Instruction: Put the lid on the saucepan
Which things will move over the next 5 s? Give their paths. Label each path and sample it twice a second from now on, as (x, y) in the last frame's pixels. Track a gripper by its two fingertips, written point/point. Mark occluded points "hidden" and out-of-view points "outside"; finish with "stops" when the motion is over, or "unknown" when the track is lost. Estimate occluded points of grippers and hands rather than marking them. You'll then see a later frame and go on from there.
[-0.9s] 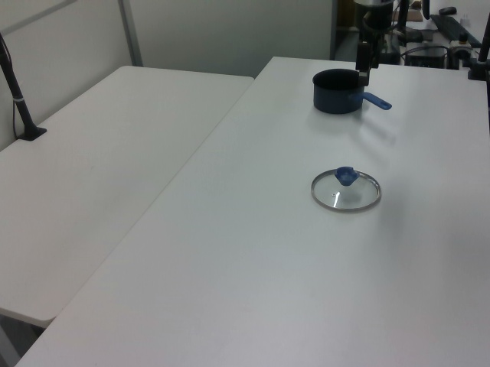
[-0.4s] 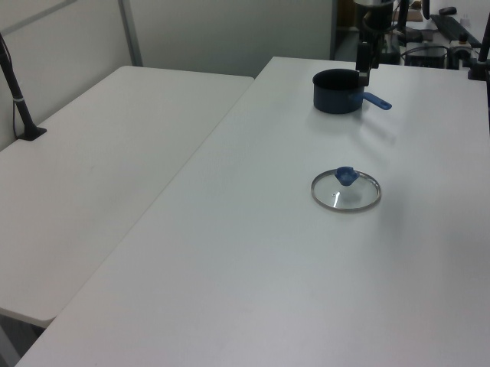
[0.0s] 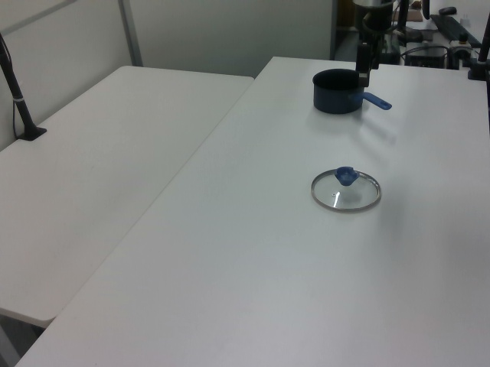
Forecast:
glass lid with blue knob: (346, 189) (346, 189) (346, 189) (344, 189) (344, 190) (344, 190) (344, 190) (343, 188) (338, 170) (328, 116) (331, 78)
robot gripper: (364, 86)/(374, 68) (353, 105)/(371, 91) (330, 162)/(358, 150) (322, 183)/(352, 169) (327, 177)/(358, 163) (334, 181)/(365, 167) (332, 183)/(361, 169) (332, 185)/(357, 173) (331, 165)/(349, 156) (324, 112)/(338, 103) (331, 75)/(340, 67)

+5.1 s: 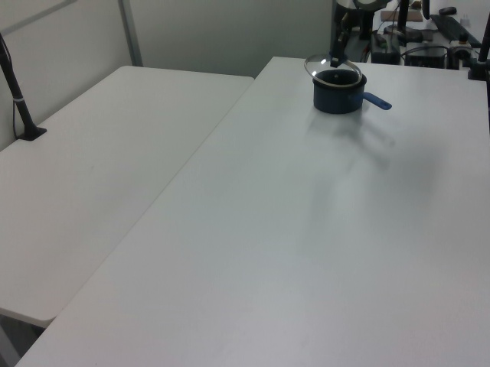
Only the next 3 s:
robot gripper: (334, 67)/(342, 59) (339, 63)/(346, 55) (343, 65)/(349, 57) (344, 69)/(349, 61) (341, 75)/(348, 61) (320, 69)/(336, 58) (331, 80)/(345, 64)

